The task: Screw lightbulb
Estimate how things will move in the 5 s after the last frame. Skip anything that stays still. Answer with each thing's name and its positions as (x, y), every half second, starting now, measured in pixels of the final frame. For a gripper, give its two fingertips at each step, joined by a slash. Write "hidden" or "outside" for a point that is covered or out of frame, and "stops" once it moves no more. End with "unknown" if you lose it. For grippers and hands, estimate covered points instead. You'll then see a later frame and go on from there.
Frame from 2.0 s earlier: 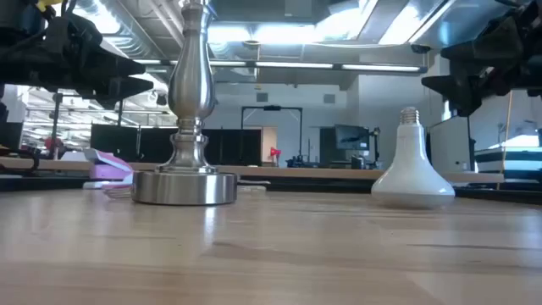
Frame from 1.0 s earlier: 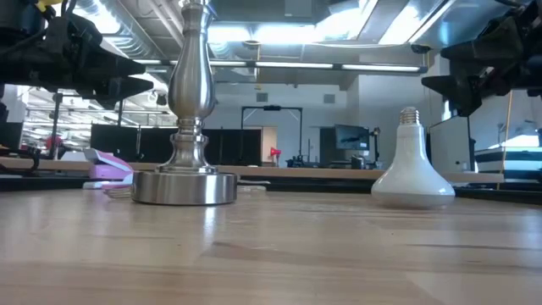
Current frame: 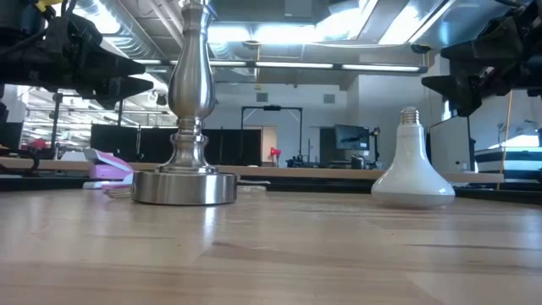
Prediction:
robot's left gripper: (153, 91)/(145, 77) (153, 91)/(145, 77) (153, 91)/(145, 77) (153, 88)/(147, 64) (153, 92)/(150, 65) (142, 30)/outside outside outside outside (407, 12)/outside (419, 125)/(466, 100)
robot's right gripper: (439, 59)/(422, 84) (439, 59)/(422, 84) (439, 59)/(422, 84) (439, 58)/(422, 84) (439, 56)/(422, 84) (437, 58)/(421, 84) (445, 54)/(425, 82) (448, 42)/(426, 71) (448, 40)/(426, 71) (451, 42)/(429, 76) (449, 64)/(430, 94)

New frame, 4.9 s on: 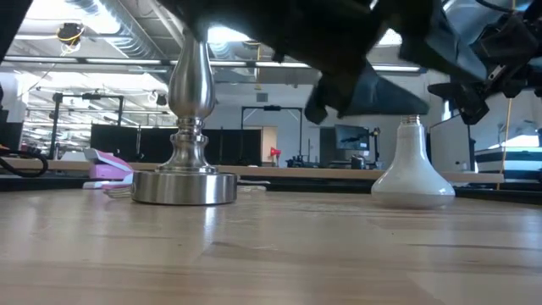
white light bulb: (412, 165) (412, 165) (412, 165) (412, 165) (411, 165) (406, 165) (403, 165) (403, 165) (397, 165) (397, 165) (397, 128)
robot's left gripper: (423, 111)/(474, 81) (402, 138)/(442, 119) (387, 143)/(420, 132) (383, 160)/(415, 152) (389, 155)/(421, 147) (389, 157)/(420, 146) (392, 150)/(423, 141) (397, 145)/(423, 140) (393, 138)/(424, 127) (390, 163)/(417, 158) (403, 115)/(423, 108)
robot's right gripper: (449, 62)/(430, 92) (445, 73)/(428, 102) (445, 105)/(432, 131) (438, 155)/(429, 168) (425, 157)/(415, 170) (410, 157)/(399, 172) (413, 158)/(398, 175) (418, 163)/(402, 179) (420, 169)/(404, 184) (420, 171)/(405, 185) (442, 135)/(415, 162)

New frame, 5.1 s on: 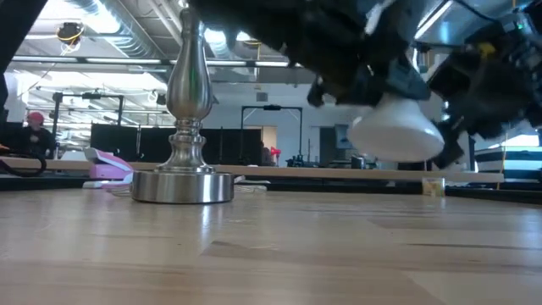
white light bulb: (397, 119) (351, 32) (315, 5) (308, 4) (307, 5) (304, 5) (303, 10) (300, 13) (286, 10) (269, 6) (255, 3)
robot's left gripper: (401, 102)/(420, 94) (374, 1)/outside outside outside outside outside outside outside outside outside outside
robot's right gripper: (441, 111)/(412, 144) (462, 13)/(413, 67) outside outside outside outside outside outside outside outside outside

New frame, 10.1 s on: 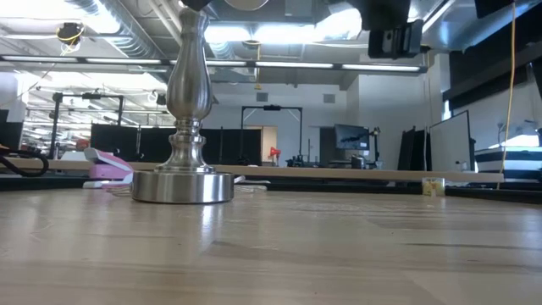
white light bulb: (246, 0) (255, 1) (262, 2) (257, 1) (247, 0) hidden hidden hidden hidden hidden hidden

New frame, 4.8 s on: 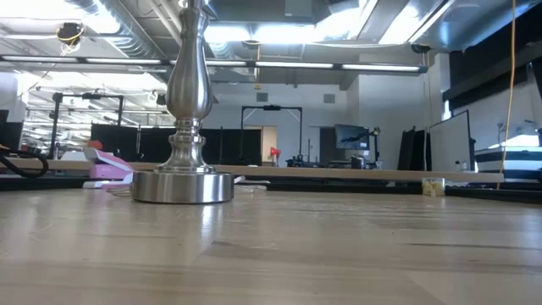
robot's right gripper: outside outside outside outside outside outside outside (274, 6)/(274, 25) (245, 58)/(244, 70) (244, 55)/(241, 70) (240, 66)/(247, 79)

